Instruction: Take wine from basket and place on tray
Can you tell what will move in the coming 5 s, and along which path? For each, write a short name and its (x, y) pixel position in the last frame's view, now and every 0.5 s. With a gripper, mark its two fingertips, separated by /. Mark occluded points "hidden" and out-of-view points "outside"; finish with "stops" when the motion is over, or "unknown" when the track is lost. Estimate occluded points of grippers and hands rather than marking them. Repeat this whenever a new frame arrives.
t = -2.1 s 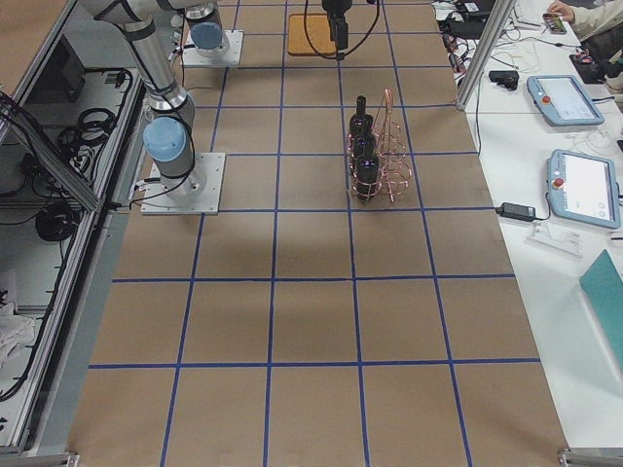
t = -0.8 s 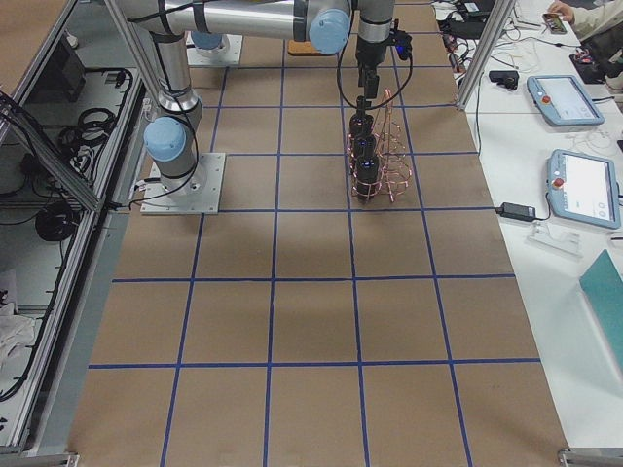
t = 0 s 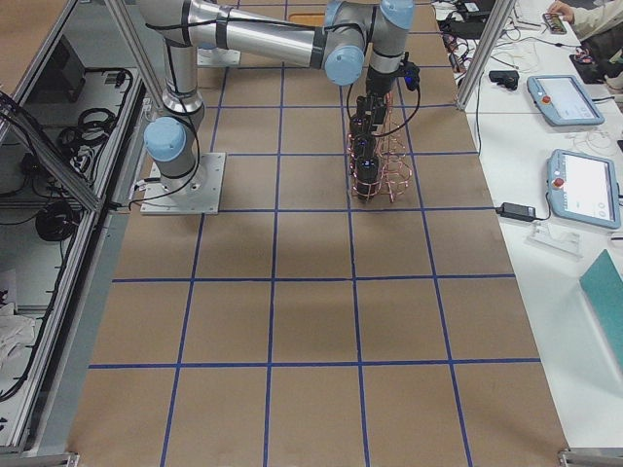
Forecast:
dark wine bottle: (364, 149) (364, 149) (361, 140) (351, 111) (340, 82) (334, 67) (328, 53) (332, 61) (333, 65) (332, 68) (331, 71)
robot's right gripper: (369, 111)/(373, 129) (364, 119)/(367, 133) (366, 124)/(368, 131) (372, 93)/(374, 100) (341, 46)/(340, 53) (326, 22)/(324, 28) (329, 26)/(327, 31) (335, 35)/(333, 40) (332, 43)/(330, 49) (331, 45)/(330, 50) (339, 34)/(337, 48)

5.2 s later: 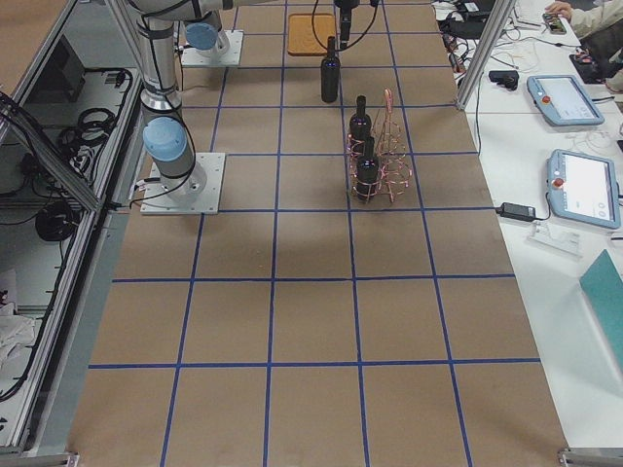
dark wine bottle: (330, 73) (330, 73) (330, 73) (330, 73) (330, 73) (330, 73) (334, 57) (325, 31) (314, 6) (312, 10) (310, 14)
robot's left gripper: outside outside/(337, 4) (340, 21)/(341, 35) (334, 37)/(334, 50) (330, 44)/(330, 54) (331, 45)/(331, 51) (334, 33)/(334, 38) outside/(329, 1) outside outside outside
robot's right gripper: (344, 33)/(343, 50) (341, 50)/(341, 68) stops

